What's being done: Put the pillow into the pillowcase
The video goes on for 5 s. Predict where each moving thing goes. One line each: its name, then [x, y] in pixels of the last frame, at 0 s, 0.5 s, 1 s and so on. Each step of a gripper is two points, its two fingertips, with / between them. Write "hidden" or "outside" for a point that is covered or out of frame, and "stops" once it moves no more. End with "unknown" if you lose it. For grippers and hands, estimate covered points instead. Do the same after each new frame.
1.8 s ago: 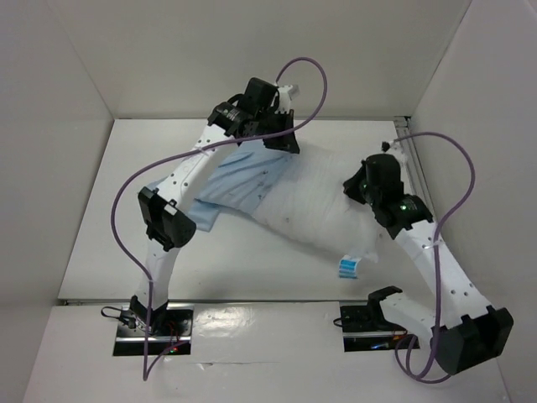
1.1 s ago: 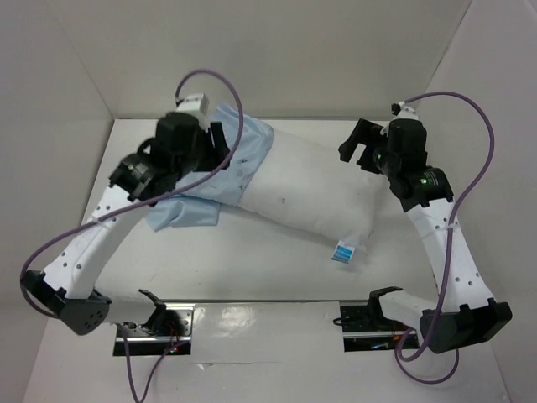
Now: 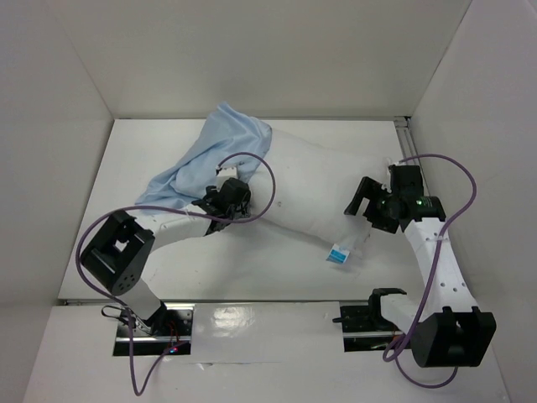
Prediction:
white pillow: [309, 184] [304, 183] [302, 182] [302, 181] [295, 166] [285, 140] [291, 141] [290, 187] [288, 197] stops
light blue pillowcase: [211, 165] [210, 158] [210, 155] [211, 154] [207, 148] [194, 151] [199, 178] [197, 192] stops
robot's left gripper: [222, 207]/[243, 206] [211, 199]/[232, 196] [205, 196]/[229, 192] [220, 190]/[220, 190] [242, 150]/[242, 150] [249, 180]/[249, 180] [266, 130]/[266, 130] [254, 222]/[270, 225] [243, 141]/[268, 143] [226, 152]/[247, 152] [233, 146]/[233, 146]
robot's right gripper: [346, 212]/[372, 224] [343, 216]/[366, 230] [342, 214]/[366, 227] [339, 222]/[362, 235] [345, 172]/[345, 172] [316, 205]/[316, 205] [333, 151]/[333, 151] [344, 210]/[347, 211] [342, 189]/[369, 199] [354, 183]/[378, 197] [349, 186]/[369, 202]

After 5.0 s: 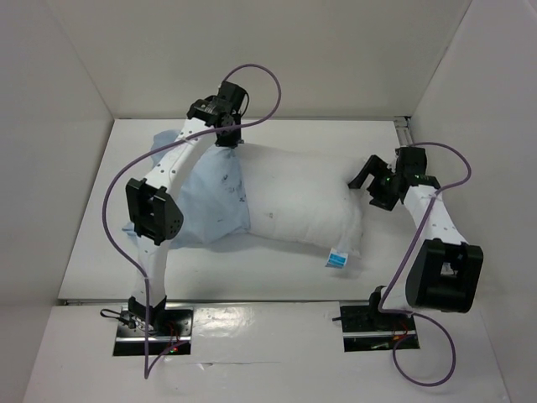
white pillow: [287, 195] [289, 173] [303, 186] [280, 191] [280, 186] [280, 185] [279, 183] [276, 176] [279, 169] stops
light blue pillowcase: [198, 193] [201, 173] [219, 178] [192, 153] [195, 144] [196, 142] [197, 141] [201, 136] stops
robot's left gripper: [233, 146]/[233, 146] [284, 140]/[284, 140] [302, 145]/[302, 145] [279, 133]/[305, 140] [210, 172]/[238, 174] [201, 215]/[225, 210] [207, 206]/[228, 200] [211, 192]/[231, 187] [205, 182]/[226, 177] [209, 180]/[231, 177] [217, 175]/[227, 174]
robot's right gripper: [349, 186]/[369, 201] [324, 160]/[324, 160] [332, 177]/[332, 177] [318, 191]/[338, 203] [326, 190]/[349, 202] [322, 217]/[344, 228] [307, 224]/[326, 233] [297, 229]/[297, 229] [305, 204]/[305, 204] stops

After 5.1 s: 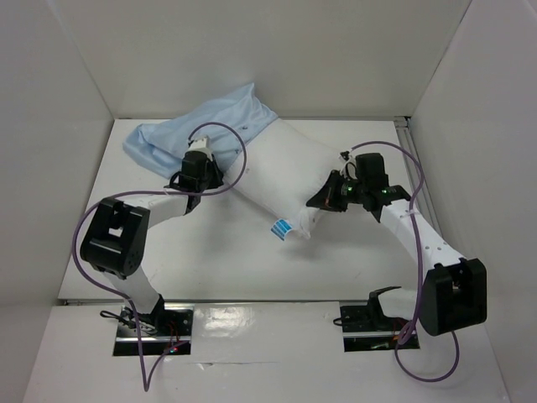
white pillow: [280, 168] [278, 167] [279, 165] [284, 163] [289, 152] [285, 160] [275, 180] [271, 191] [279, 179] [279, 181] [280, 175]
light blue pillowcase: [201, 134] [197, 135] [195, 135] [195, 134] [203, 128] [203, 135] [187, 149] [177, 158] [186, 153] stops
robot's left gripper: [218, 174]/[220, 174] [211, 173]/[211, 173] [209, 170]/[209, 170] [232, 163]/[232, 163] [278, 132]/[278, 132] [259, 151]/[259, 151] [252, 152]/[252, 152] [253, 130]/[278, 131] [197, 127]/[228, 126] [177, 183]/[203, 178] [191, 178]/[191, 178]
robot's right gripper: [309, 203]/[309, 203] [310, 199]/[310, 199] [311, 198]/[311, 198] [310, 193]/[310, 193] [305, 179]/[305, 179] [335, 164]/[335, 164] [338, 205]/[338, 205] [341, 166]/[356, 183] [365, 152]/[385, 168] [342, 195]/[364, 208] [332, 203]/[352, 215]

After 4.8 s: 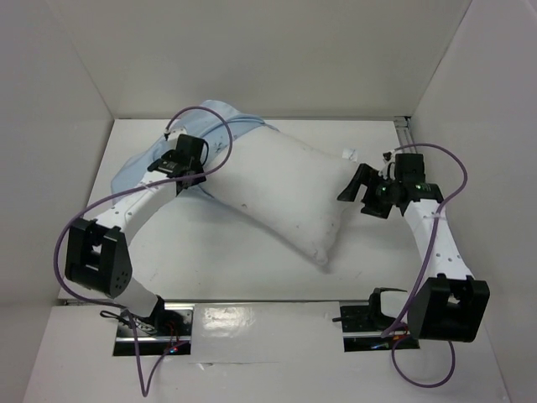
white pillow: [279, 181] [282, 167] [294, 151] [308, 171] [310, 181] [310, 181] [308, 180] [300, 177] [293, 175] [292, 174] [297, 175]
light blue pillowcase: [185, 151] [188, 150] [215, 136] [243, 137] [238, 155] [238, 153] [238, 151] [237, 145] [242, 137] [251, 133] [256, 134]
robot's left gripper: [181, 181]/[196, 176] [205, 166]/[205, 166] [288, 115]/[288, 115] [297, 185]/[305, 186] [289, 130]/[300, 132] [291, 130]/[315, 138] [301, 134]/[307, 136] [328, 145]/[328, 145] [334, 157]/[334, 157] [273, 160]/[297, 167] [222, 214]/[247, 218]
robot's right gripper: [339, 198]/[360, 210] [320, 203]/[322, 204] [321, 127]/[321, 127] [340, 208]/[340, 208] [360, 178]/[382, 190] [361, 177]/[381, 196] [355, 190]/[372, 209] [339, 192]/[339, 192] [315, 195]/[315, 195] [323, 182]/[340, 196] [331, 197]/[353, 208]

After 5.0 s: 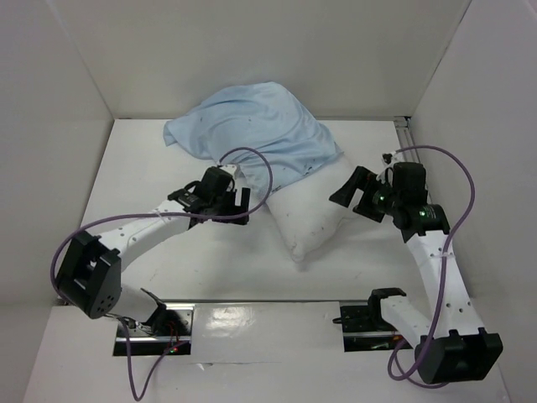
white pillow: [297, 175] [300, 175] [307, 171] [310, 168] [310, 167] [293, 171] [285, 189] [305, 168] [298, 169] [272, 193] [282, 182]
light blue pillowcase: [256, 134] [256, 134] [257, 133] [257, 132] [256, 132] [230, 164] [223, 222] [260, 160] [249, 154] [202, 213] [211, 185]
robot's left gripper: [222, 214]/[247, 218] [238, 208]/[261, 213] [247, 194]/[269, 201] [256, 190]/[277, 198] [268, 188]/[268, 188] [299, 190]/[299, 190] [306, 188]/[306, 188] [304, 151]/[304, 151] [283, 197]/[283, 197] [282, 225]/[282, 225] [287, 182]/[287, 182]
robot's right gripper: [331, 197]/[353, 208] [295, 226]/[316, 235] [315, 218]/[315, 218] [323, 212]/[323, 212] [325, 209]/[325, 209] [322, 197]/[322, 197] [330, 159]/[330, 159] [341, 177]/[341, 177] [318, 201]/[318, 201] [306, 203]/[306, 203] [318, 185]/[318, 185]

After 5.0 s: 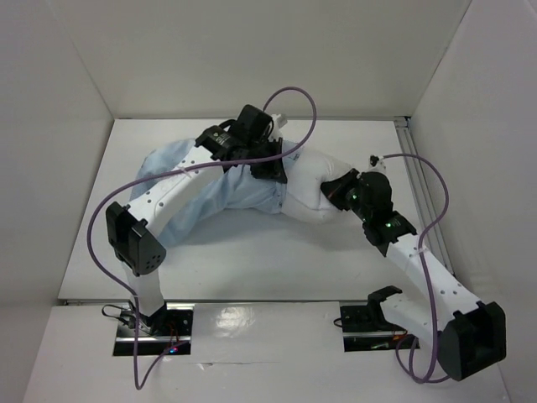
white pillow: [282, 181] [280, 185] [274, 190] [267, 203] [266, 215] [279, 223] [282, 220] [302, 173] [276, 186] [270, 190] [270, 190]
light blue pillowcase: [211, 185] [210, 170] [195, 189] [201, 222] [208, 250] [218, 262] [223, 255] [239, 159] [212, 165] [202, 168] [201, 168]
robot's left gripper: [286, 181]/[286, 181] [264, 217]/[264, 217] [261, 221]/[261, 221] [265, 218]/[265, 218] [305, 211]/[321, 213] [266, 167]/[291, 168] [246, 209]/[246, 209] [276, 136]/[276, 136] [248, 145]/[268, 144] [279, 144]/[299, 150] [280, 144]/[298, 152]
robot's right gripper: [320, 185]/[320, 185] [313, 210]/[313, 210] [327, 202]/[346, 214] [303, 206]/[303, 206] [304, 192]/[304, 192] [330, 212]/[330, 212] [332, 213]/[332, 213] [332, 203]/[332, 203] [291, 235]/[306, 239] [332, 202]/[353, 215] [339, 184]/[352, 203]

